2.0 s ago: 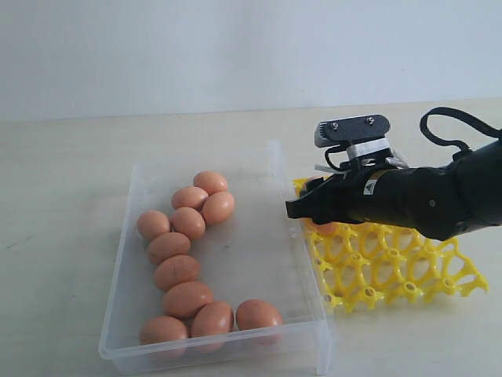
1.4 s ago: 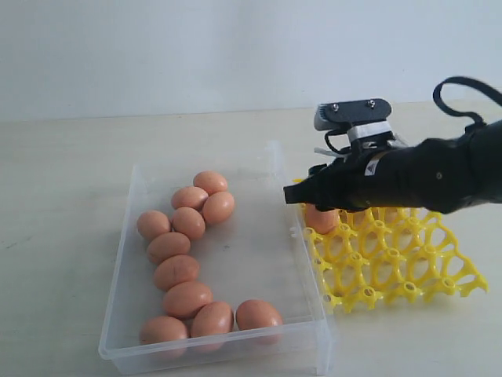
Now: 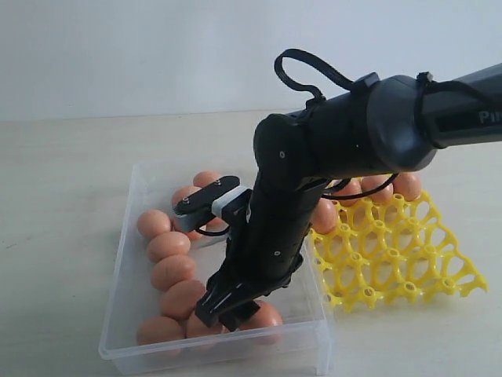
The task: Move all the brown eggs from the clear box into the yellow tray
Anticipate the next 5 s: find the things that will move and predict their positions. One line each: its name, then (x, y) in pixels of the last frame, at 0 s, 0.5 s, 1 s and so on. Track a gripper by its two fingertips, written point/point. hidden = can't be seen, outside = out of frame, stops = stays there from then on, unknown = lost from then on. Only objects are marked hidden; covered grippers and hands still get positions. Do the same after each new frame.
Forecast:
brown egg: (260, 320) (261, 303) (283, 202) (374, 175) (367, 202) (362, 200) (360, 203) (359, 210) stops
robot's right gripper: (226, 324)/(260, 290) (227, 313)/(252, 286) (242, 186)/(271, 164) (350, 150)/(384, 147) (343, 183)/(375, 181) (338, 181)/(369, 179) (335, 190)/(366, 188) (335, 194)/(365, 191) (332, 183)/(371, 179) (250, 205)/(257, 202) (209, 263)/(242, 248)

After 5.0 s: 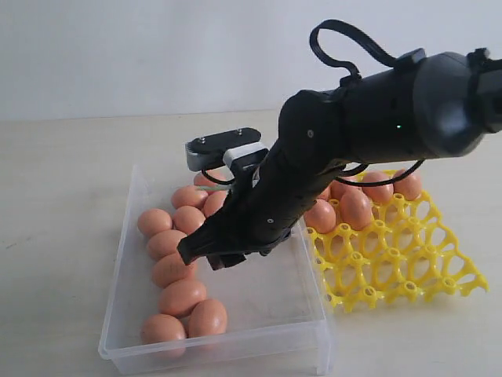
brown egg: (174, 270) (173, 271) (173, 273) (172, 271) (172, 270) (176, 269) (185, 271) (189, 267) (192, 267) (227, 229) (321, 178)
brown egg: (182, 297) (180, 297) (180, 299) (181, 298) (182, 297) (183, 299) (187, 303) (189, 301) (188, 300) (187, 295) (181, 281)
brown egg: (208, 321) (207, 320) (209, 321) (208, 321) (207, 321) (209, 323) (215, 326) (221, 320) (217, 320) (214, 316) (202, 304)
robot's right gripper: (209, 263)/(242, 248) (175, 286)/(215, 274) (174, 291)/(215, 279) (163, 241)/(201, 228) (160, 254)/(198, 242) (156, 262)/(193, 250) (177, 288)/(212, 269) (165, 267)/(200, 251) (168, 269)/(198, 254) (170, 220)/(200, 201) (323, 152)/(359, 142)

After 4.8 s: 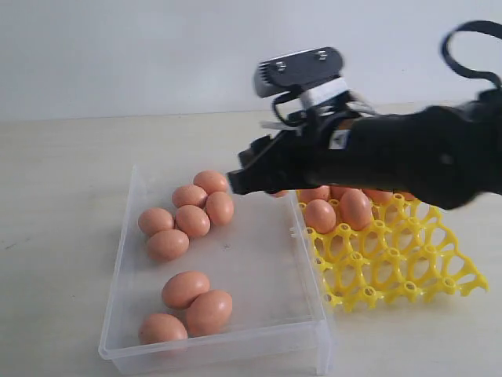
brown egg: (275, 181) (390, 175) (397, 198) (394, 197) (392, 204) (391, 211) stops
brown egg: (186, 290) (173, 267) stops
brown egg: (209, 313) (191, 290) stops
robot's right gripper: (247, 160)/(281, 147) (365, 152)/(401, 147) (375, 178)/(410, 177) (369, 181)/(403, 179) (375, 177)/(408, 175) (371, 175)/(411, 174) (340, 181)/(346, 180) (228, 191)/(255, 189) (203, 201)/(240, 194) (197, 195)/(229, 183) (198, 204)/(229, 193)

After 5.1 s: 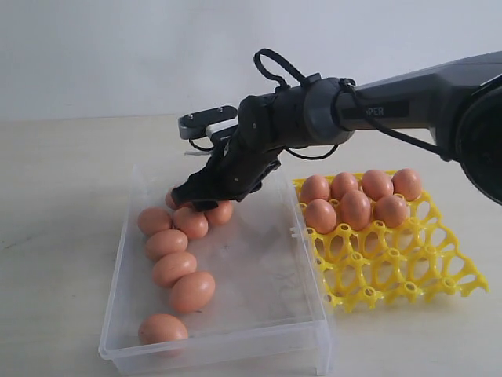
brown egg: (219, 209) (264, 198) (369, 171) (425, 183) (435, 194) (436, 195) (433, 193) (431, 194) (427, 201) (424, 207) (424, 207)
robot's right gripper: (198, 207)/(229, 195) (202, 188)/(230, 176) (321, 140)/(356, 130) (406, 167)/(445, 162) (412, 187)/(449, 184) (410, 183)/(446, 180) (409, 180)/(445, 178) (409, 177)/(445, 174) (409, 176)/(446, 173) (408, 177)/(449, 176) (314, 163)/(314, 163)

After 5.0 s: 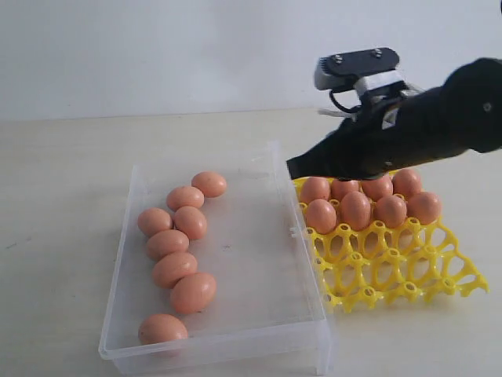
brown egg: (190, 223) (190, 223) (190, 224) (190, 224) (190, 220) (189, 198) (281, 196) (348, 206) (340, 226) (334, 237) (332, 239)
robot's right gripper: (314, 163)/(314, 163) (161, 199)/(199, 190) (164, 221)/(198, 206) (169, 216)/(200, 198) (171, 232)/(201, 214) (170, 212)/(196, 195) (227, 181)/(259, 166) (329, 192)/(364, 186) (324, 199)/(359, 195) (312, 219)/(346, 212) (309, 220)/(342, 212)

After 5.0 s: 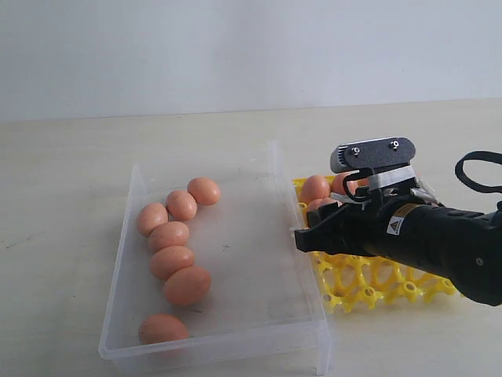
brown egg: (172, 262) (171, 262) (169, 262) (165, 262) (164, 262) (165, 262) (165, 262) (165, 262) (165, 262) (161, 262) (157, 256)
brown egg: (187, 286) (187, 286) (185, 285) (179, 286) (178, 286) (179, 286) (179, 286) (179, 286) (179, 286) (176, 286) (172, 281)
brown egg: (152, 219) (150, 219) (149, 219) (146, 219) (146, 219) (146, 219) (146, 219) (146, 219) (146, 219) (142, 220) (145, 211)
brown egg: (169, 237) (168, 237) (165, 237) (162, 237) (162, 237) (162, 237) (162, 237) (162, 237) (162, 236) (158, 236) (156, 232)
brown egg: (163, 333) (163, 333) (161, 332) (157, 331) (155, 331) (156, 331) (157, 330) (155, 331) stops
clear plastic box: (217, 259) (216, 259) (215, 258) (210, 258) (209, 258) (209, 258) (209, 258) (209, 258) (209, 258) (206, 258) (205, 257)
robot's right gripper: (309, 220)/(342, 212) (305, 225)/(338, 218) (305, 230)/(337, 222) (299, 231)/(344, 221) (299, 179)/(344, 169) (264, 164)/(267, 163) (164, 204)/(206, 190) (122, 224)/(162, 217) (124, 200)/(162, 190) (123, 209)/(160, 199) (128, 218)/(164, 209)

